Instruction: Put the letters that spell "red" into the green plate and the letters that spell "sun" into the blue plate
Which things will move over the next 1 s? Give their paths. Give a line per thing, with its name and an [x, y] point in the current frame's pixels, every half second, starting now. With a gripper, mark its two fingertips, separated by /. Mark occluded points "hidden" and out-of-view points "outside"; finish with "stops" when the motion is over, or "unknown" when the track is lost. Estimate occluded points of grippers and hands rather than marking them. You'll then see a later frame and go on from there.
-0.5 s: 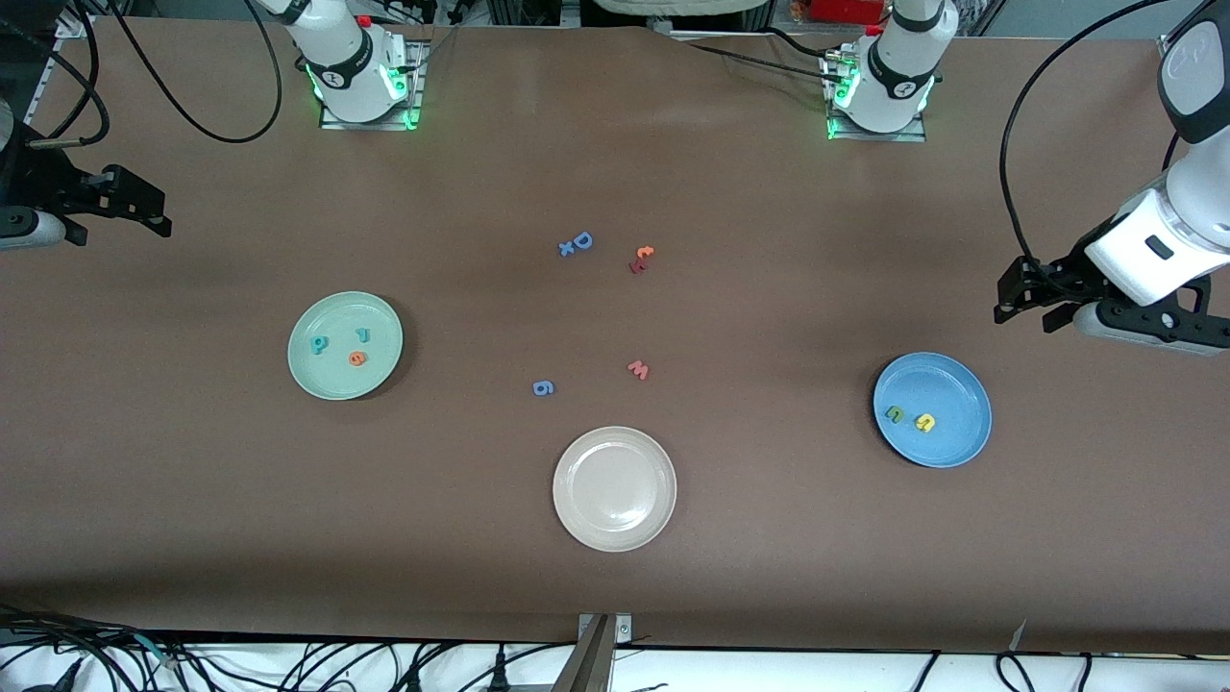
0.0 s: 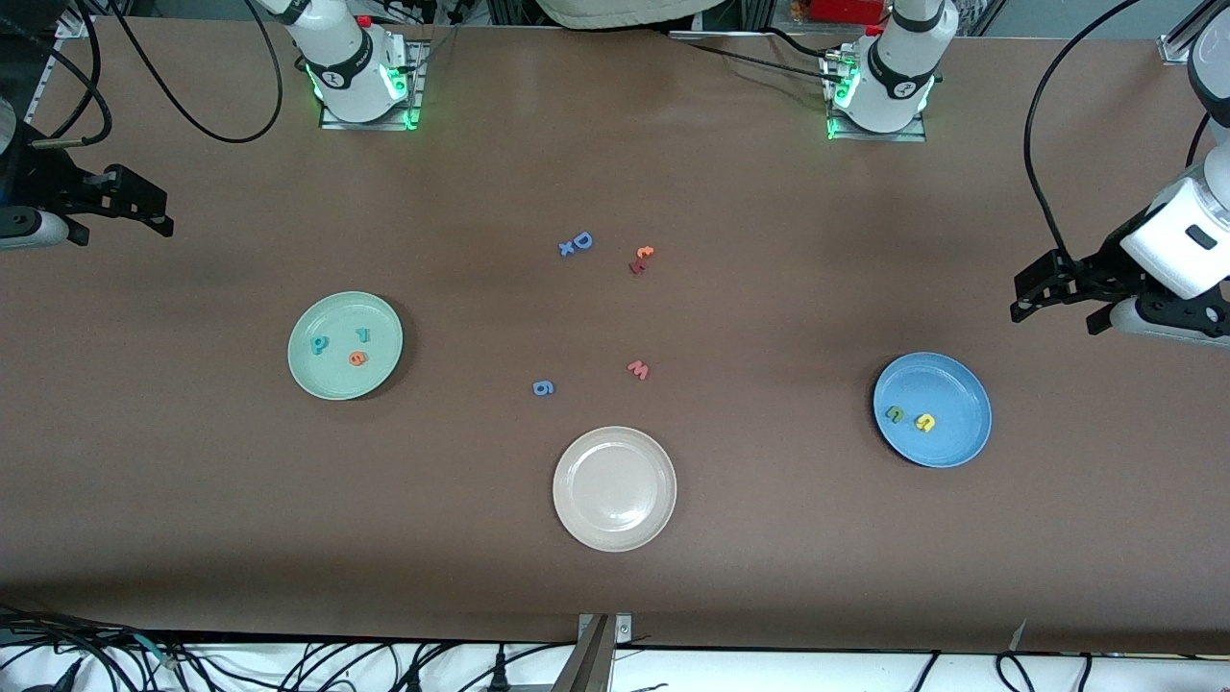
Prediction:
robot's left gripper: [1015, 315]/[1083, 326] [1022, 312]/[1101, 326] [1057, 309]/[1147, 321]

